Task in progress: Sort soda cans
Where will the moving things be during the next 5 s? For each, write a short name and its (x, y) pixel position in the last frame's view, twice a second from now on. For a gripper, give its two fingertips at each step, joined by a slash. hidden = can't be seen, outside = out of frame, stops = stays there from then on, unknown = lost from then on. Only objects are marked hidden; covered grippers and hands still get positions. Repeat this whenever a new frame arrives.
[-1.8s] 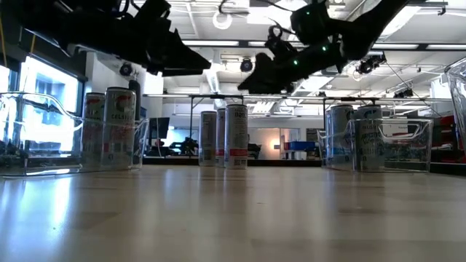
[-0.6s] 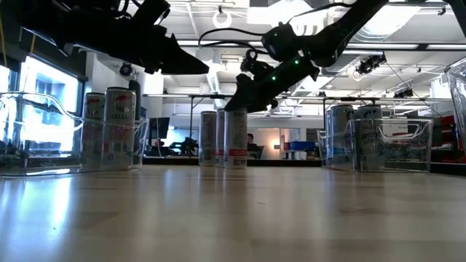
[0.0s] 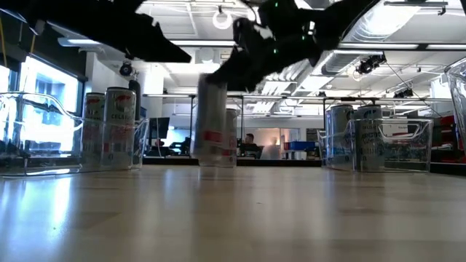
white Celsius Peach Vibe can: (210, 118) (191, 108) (191, 119) (187, 119) (186, 125) (180, 151) (176, 158) (176, 159) (181, 130) (171, 59) (160, 18)
robot's left gripper: (182, 56)/(190, 58) (153, 58)/(148, 56) (149, 72)/(137, 65) (150, 77)/(136, 71) (155, 74)/(139, 69) (157, 72)/(147, 66) (168, 96)/(157, 85) (194, 156)/(180, 156) (197, 155)/(189, 156) (194, 40)/(171, 11) (190, 11)/outside
robot's right gripper: (207, 78)/(210, 86) (195, 57)/(191, 67) (194, 66)/(187, 77) (188, 69)/(182, 80) (214, 63)/(213, 72) (235, 80)/(236, 86) (247, 86)/(245, 92) (285, 72)/(281, 78) (280, 60)/(271, 71) (251, 42)/(245, 59) outside

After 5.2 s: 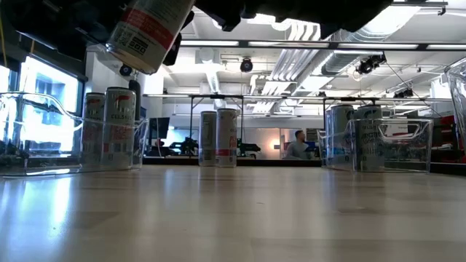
white Celsius Peach Vibe can: (159, 14) (183, 42) (205, 72) (207, 122) (206, 122) (203, 120) (202, 120) (206, 120) (205, 121) stops
robot's left gripper: (190, 12)/outside (194, 28)/outside (199, 83)/(193, 63) (185, 87)/(188, 78) (184, 86)/(187, 75) (186, 87)/(192, 75) (182, 87)/(188, 79) (176, 87)/(183, 81) (170, 70)/(177, 54) (204, 71)/(225, 64) (204, 92)/(224, 84)
robot's right gripper: outside outside (202, 41)/(214, 57) (197, 93)/(211, 101) (195, 88)/(213, 100) (216, 93)/(221, 101) (224, 97)/(226, 105) (229, 90)/(229, 100) (272, 95)/(273, 104) (302, 67)/(299, 77) (305, 65)/(302, 72)

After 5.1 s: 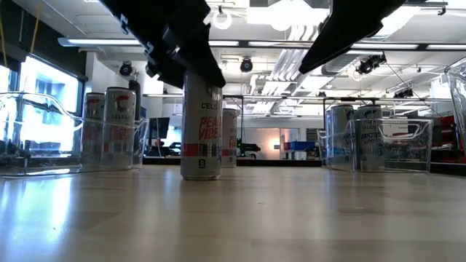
white Celsius Peach Vibe can: (202, 122) (158, 45) (97, 44) (73, 78) (69, 95) (68, 106) (72, 115) (75, 123) (74, 128) (72, 128) (70, 128)
robot's left gripper: (206, 94)/(223, 86) (194, 20)/(189, 11) (108, 15)/(103, 1) (91, 59)/(87, 51) (87, 79)/(86, 74) (86, 84)/(90, 78) (90, 93)/(96, 92) (87, 97)/(96, 98) (87, 100)/(96, 102) (77, 97)/(87, 100) (97, 59)/(107, 58)
robot's right gripper: (304, 65)/(301, 72) (303, 66)/(301, 71) (305, 68)/(301, 71) (305, 69)/(301, 72) (303, 68)/(300, 71) (300, 69)/(298, 72) (295, 66)/(293, 69) (294, 66)/(293, 70) (294, 65)/(293, 69) (294, 65)/(293, 69) (300, 67)/(292, 69)

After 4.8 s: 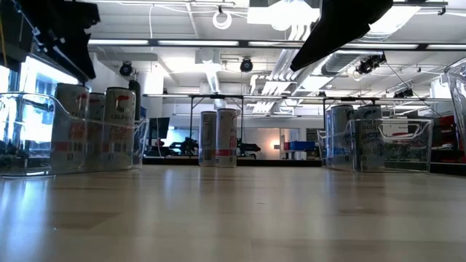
white Celsius Peach Vibe can: (226, 138) (226, 138) (226, 138) (226, 138) (226, 138) (226, 137) (220, 130) (204, 116) (188, 111) (184, 120) (183, 119)
robot's left gripper: (86, 77)/(96, 77) (137, 30)/(146, 26) (165, 30)/(177, 29) (160, 32)/(172, 34) (159, 33)/(172, 33) (159, 33)/(172, 33) (158, 32)/(169, 32) (151, 38)/(159, 30) (149, 33)/(156, 22) stops
robot's right gripper: (294, 65)/(292, 69) (271, 77)/(269, 75) (243, 67)/(259, 72) (227, 100)/(241, 105) (218, 115)/(231, 116) (219, 120)/(229, 122) (213, 108)/(223, 110) (188, 70)/(203, 76) (187, 74)/(203, 85) (182, 79)/(197, 92) (179, 76)/(193, 93)

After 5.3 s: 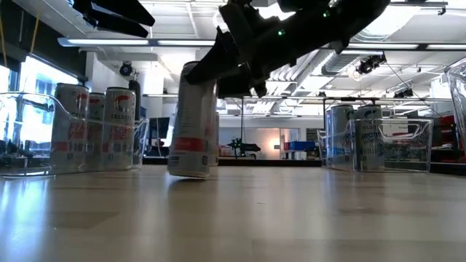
white Celsius Peach Vibe can: (193, 120) (205, 106) (209, 116) (199, 116) (197, 121) stops
robot's left gripper: (149, 33)/(155, 23) (150, 37)/(156, 24) (161, 47)/(165, 42) (162, 47)/(169, 41) (162, 47)/(169, 40) (163, 47)/(171, 40) (176, 46)/(181, 45) (149, 56)/(145, 49) (136, 97)/(142, 93) (151, 96)/(160, 96) (156, 101)/(157, 100)
robot's right gripper: (189, 77)/(204, 92) (198, 65)/(212, 78) (196, 76)/(212, 86) (192, 75)/(207, 88) (191, 80)/(205, 92) (190, 72)/(203, 88) (220, 34)/(228, 51) (258, 84)/(268, 90) (233, 132)/(243, 133) (229, 140)/(235, 140) (222, 139)/(229, 140)

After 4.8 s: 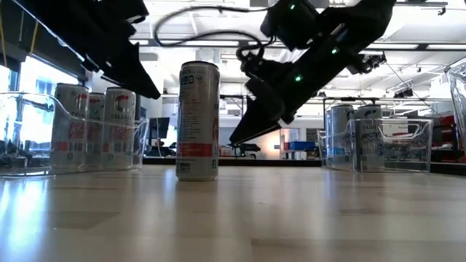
robot's left gripper: (153, 94)/(159, 96) (161, 110)/(167, 113) (156, 97)/(163, 100) (154, 82)/(160, 82) (180, 77)/(186, 56) (189, 59)/(193, 37) (198, 43)/(206, 25) (209, 29)/(227, 1) (208, 48)/(229, 18) (214, 56)/(234, 33) (219, 67)/(232, 52)
robot's right gripper: (231, 140)/(238, 140) (210, 137)/(215, 140) (223, 151)/(226, 153) (271, 149)/(274, 148) (302, 151)/(304, 147) (360, 143)/(357, 136) (349, 80)/(348, 78) (347, 74)/(347, 73) (352, 73)/(351, 70) stops

